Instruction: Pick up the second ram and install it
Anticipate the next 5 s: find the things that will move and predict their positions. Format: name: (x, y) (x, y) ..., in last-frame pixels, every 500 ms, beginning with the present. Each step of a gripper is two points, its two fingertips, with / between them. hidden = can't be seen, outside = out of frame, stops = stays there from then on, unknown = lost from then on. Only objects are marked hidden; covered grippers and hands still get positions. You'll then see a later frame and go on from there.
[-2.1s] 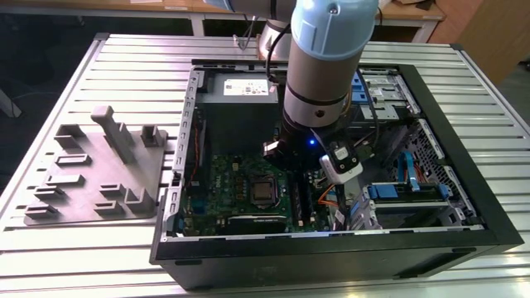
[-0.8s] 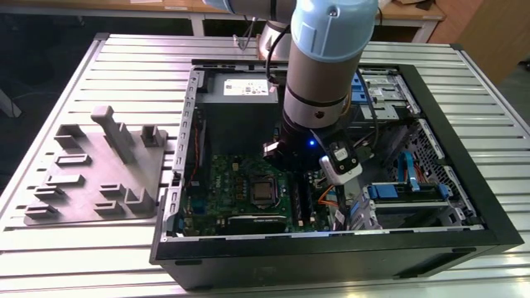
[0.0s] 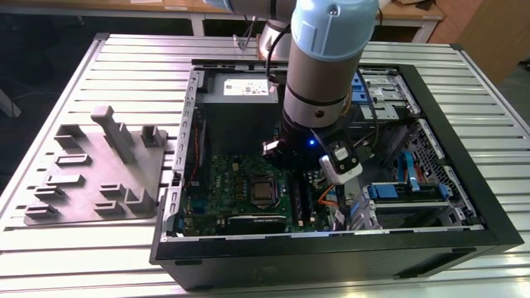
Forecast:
gripper: (301, 181)/(296, 181) (302, 175)/(297, 175) (303, 171)/(298, 171) (303, 171)/(298, 171) (301, 171)/(301, 171) stops

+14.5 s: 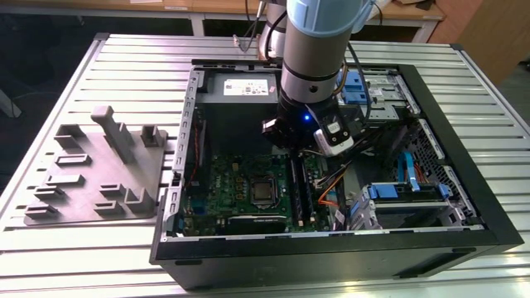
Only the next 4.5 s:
gripper: (295, 160)/(295, 160) (295, 160)/(295, 160) (295, 160)/(295, 160) (295, 159)/(295, 159) (296, 156)/(296, 156) (296, 156)/(296, 156) (296, 159)/(296, 159) (297, 165)/(297, 165) (299, 173)/(298, 173) (299, 177)/(299, 177)

